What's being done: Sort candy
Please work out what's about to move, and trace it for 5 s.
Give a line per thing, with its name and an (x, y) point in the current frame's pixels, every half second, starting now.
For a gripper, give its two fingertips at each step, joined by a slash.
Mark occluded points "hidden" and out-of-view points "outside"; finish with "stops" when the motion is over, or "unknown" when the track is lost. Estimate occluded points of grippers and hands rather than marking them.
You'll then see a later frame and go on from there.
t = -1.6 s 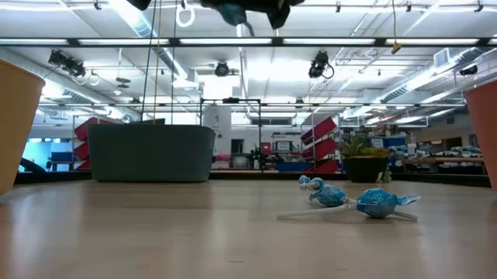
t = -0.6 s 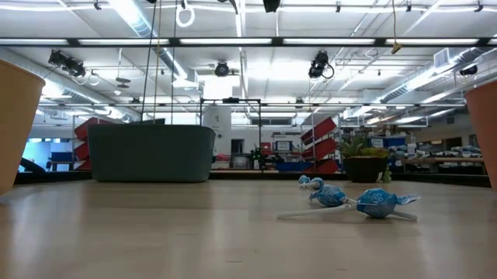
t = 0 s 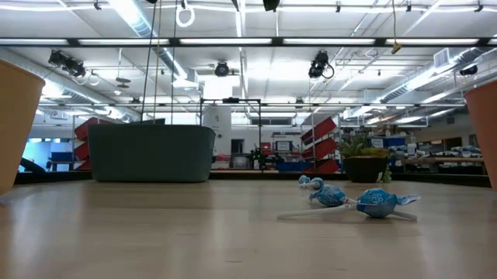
blue wrapped lollipop: (235, 3) (219, 12) (193, 33) (155, 70) (134, 91) (149, 103) hidden hidden hidden hidden hidden
robot's left gripper: outside outside (177, 19)/(177, 19) (141, 60)/(141, 60) (126, 79)/(126, 79) (143, 91)/(143, 91) (153, 115)/(153, 115) (156, 130)/(156, 130) stops
robot's right gripper: outside outside outside outside (257, 12)/(264, 20) (259, 21)/(266, 28) (260, 27)/(267, 33) (262, 31)/(269, 36) (262, 32)/(269, 37) (262, 32)/(269, 37) (264, 35)/(271, 40)

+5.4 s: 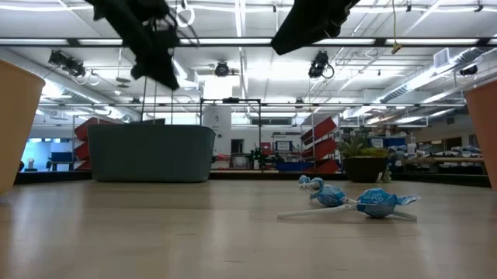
blue wrapped lollipop: (347, 200) (347, 200) (347, 200) (347, 200) (347, 200) (338, 198) (330, 196) (321, 195) stops
robot's left gripper: (176, 91)/(178, 90) (200, 35)/(200, 29) (196, 25)/(196, 19) (193, 12)/(192, 5) (191, 3)/outside (192, 5)/outside stops
robot's right gripper: (273, 48)/(278, 52) (309, 74)/(309, 83) (344, 110)/(342, 125) (347, 107)/(337, 118) (343, 193)/(334, 194) (329, 201)/(324, 199) (323, 196)/(319, 195) (334, 187)/(328, 186) (339, 194)/(332, 190) (341, 195)/(333, 190) (340, 210)/(333, 204)

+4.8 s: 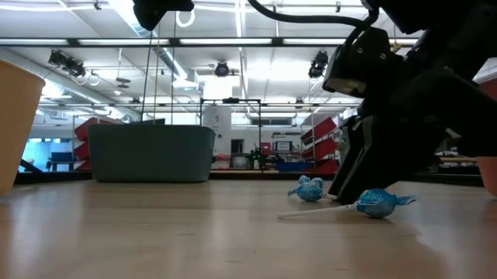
blue wrapped lollipop: (320, 195) (319, 194) (312, 165) (282, 88) (257, 39) (250, 30) (248, 27) (247, 24) (247, 24) (247, 24) (243, 25)
robot's left gripper: (193, 7)/outside (193, 7)/outside (193, 7)/outside (193, 8)/(192, 1) (211, 23)/(209, 15) (226, 17)/(223, 3) (234, 18)/(232, 4) (241, 19)/(239, 5) (243, 22)/(241, 10) stops
robot's right gripper: (341, 212)/(334, 205) (337, 210)/(334, 207) (332, 187)/(332, 187) (289, 85)/(289, 85) (259, 46)/(259, 46) (253, 38)/(253, 38) (250, 33)/(250, 33) (249, 32)/(249, 32) (249, 32)/(249, 32) (249, 32)/(249, 32) (248, 28)/(248, 29)

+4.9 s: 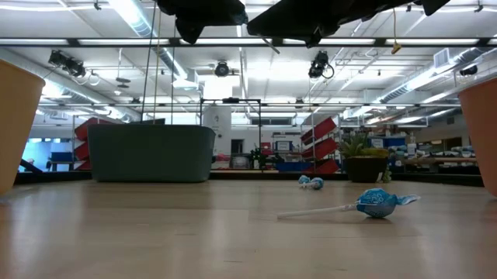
blue wrapped lollipop: (247, 24) (225, 28) (202, 32) (180, 36) (168, 59) (157, 83) (151, 109) hidden hidden hidden hidden
robot's left gripper: (243, 20)/(242, 12) (242, 21)/(242, 14) (219, 20)/(219, 13) (185, 37)/(186, 33) (161, 62)/(164, 61) (156, 78)/(159, 77) (152, 107)/(155, 107) (147, 131)/(150, 131) (145, 136)/(148, 136) stops
robot's right gripper: (249, 30)/(249, 31) (248, 27)/(250, 33) (256, 16)/(260, 24) outside/(267, 7) outside/(267, 9) outside/(267, 10) stops

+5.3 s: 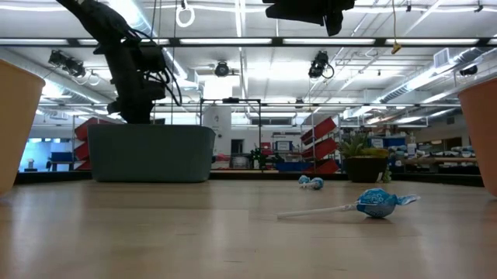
robot's left gripper: (144, 136)/(148, 136) (145, 136)/(149, 136) (144, 137)/(149, 136) (144, 137)/(150, 136) (143, 137)/(149, 135) (150, 121)/(155, 116) (171, 83)/(169, 68) (191, 62)/(186, 45) (206, 33)/(199, 17) outside outside
robot's right gripper: (263, 2)/(267, 13) (263, 1)/(267, 13) (263, 1)/(267, 13) (263, 1)/(267, 13) (262, 1)/(267, 13) (262, 1)/(267, 13) (262, 1)/(267, 13) (275, 24)/(275, 35) (306, 42)/(299, 55) (341, 53)/(328, 66) (371, 38)/(351, 54)

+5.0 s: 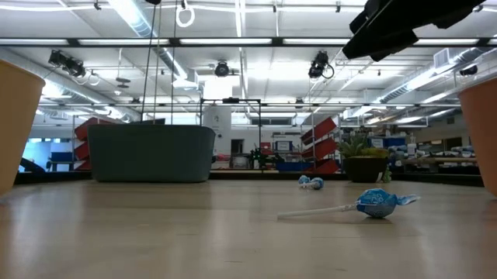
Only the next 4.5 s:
robot's left gripper: outside outside outside (201, 7)/outside (207, 17)/outside (209, 18)/outside (211, 20)/outside stops
robot's right gripper: (371, 38)/(351, 54) (379, 28)/(357, 45) (392, 14)/(367, 36) (403, 83)/(374, 98) (405, 125)/(376, 133) (391, 143)/(367, 147) (391, 176)/(364, 174) (389, 177)/(359, 173) (389, 174)/(355, 169) (394, 173)/(352, 161)

